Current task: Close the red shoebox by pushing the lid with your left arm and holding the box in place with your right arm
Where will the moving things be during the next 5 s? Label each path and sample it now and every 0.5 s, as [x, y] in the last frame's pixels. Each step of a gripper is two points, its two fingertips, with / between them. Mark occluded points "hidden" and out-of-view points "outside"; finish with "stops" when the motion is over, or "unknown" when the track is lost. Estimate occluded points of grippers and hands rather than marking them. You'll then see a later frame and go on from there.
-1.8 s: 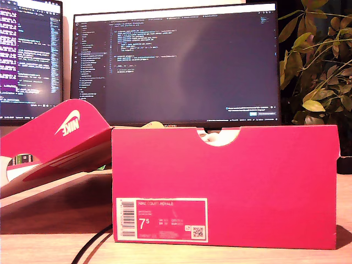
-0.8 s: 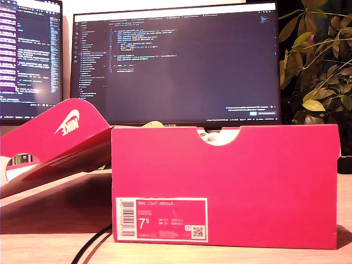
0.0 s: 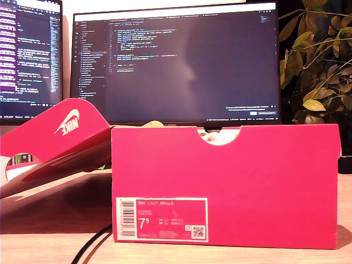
red Nike shoebox with hinged lid: [198, 179] [198, 179] [198, 179] [198, 179] [198, 179] [203, 176] [199, 156] [195, 157] [185, 158] [147, 157] [157, 189]
left gripper: outside outside outside outside [11, 168]/[8, 169] [23, 164]/[19, 166] [47, 110]/[43, 112] [55, 78]/[51, 80] [69, 52]/[66, 54] [109, 48]/[106, 51] [130, 57]/[128, 59]
right gripper: outside [311, 139]/[315, 140] [298, 153]/[301, 154] [272, 157]/[275, 158] [269, 168]/[273, 169] [268, 169]/[272, 170] [267, 170]/[271, 172] [265, 170]/[268, 171] [258, 169]/[261, 170] [234, 163]/[238, 164] [282, 164]/[285, 165]

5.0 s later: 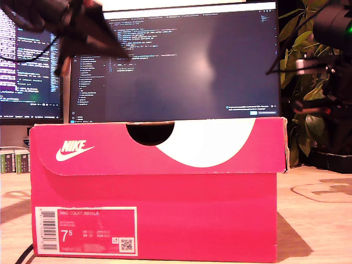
left gripper: [130, 57]/[128, 59] outside outside outside outside outside [36, 21]/[34, 26] [28, 43]/[27, 46] [19, 42]/[17, 45] outside outside
right gripper: [282, 164]/[285, 165] outside outside [227, 122]/[230, 123] [233, 85]/[236, 87] outside outside outside outside outside outside

